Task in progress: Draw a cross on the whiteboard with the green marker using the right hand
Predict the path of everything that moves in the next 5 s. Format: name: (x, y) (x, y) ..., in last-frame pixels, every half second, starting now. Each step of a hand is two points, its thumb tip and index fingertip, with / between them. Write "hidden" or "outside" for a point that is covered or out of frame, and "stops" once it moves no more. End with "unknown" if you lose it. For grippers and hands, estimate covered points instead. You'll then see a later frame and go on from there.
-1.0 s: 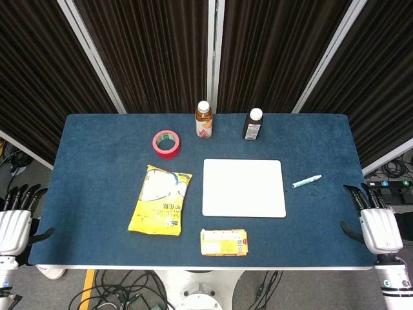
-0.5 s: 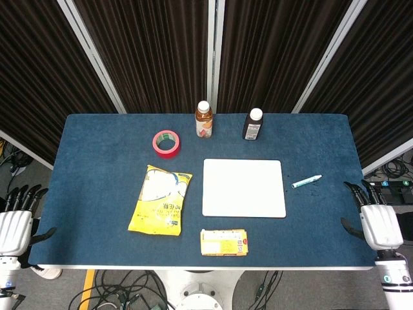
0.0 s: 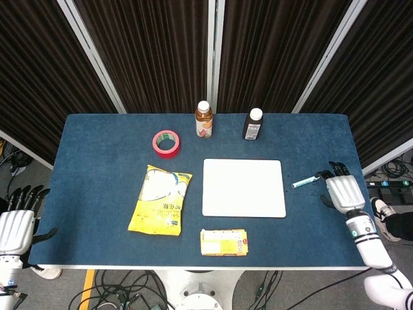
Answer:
green marker: (307, 181) (307, 181) (307, 181) (307, 182) (302, 178) (273, 175) (239, 178) (236, 178) (245, 178) (246, 175) (243, 172)
right robot hand: (321, 196)/(316, 175) (306, 187)/(301, 171) (302, 185)/(297, 172) (301, 185)/(296, 173) (298, 181)/(292, 170) (272, 176)/(269, 169) (239, 178)/(239, 170) (236, 177)/(237, 170) (245, 178)/(245, 170) (245, 174)/(246, 167) (243, 171)/(244, 164)

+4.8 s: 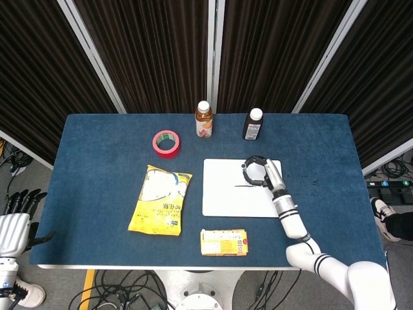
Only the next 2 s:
green marker: (245, 172) (241, 171) (242, 192) (267, 183) (304, 178)
right robot hand: (244, 172)/(245, 165) (241, 170)/(242, 162) (243, 193)/(243, 185) (264, 185)/(264, 177) (301, 181)/(297, 170)

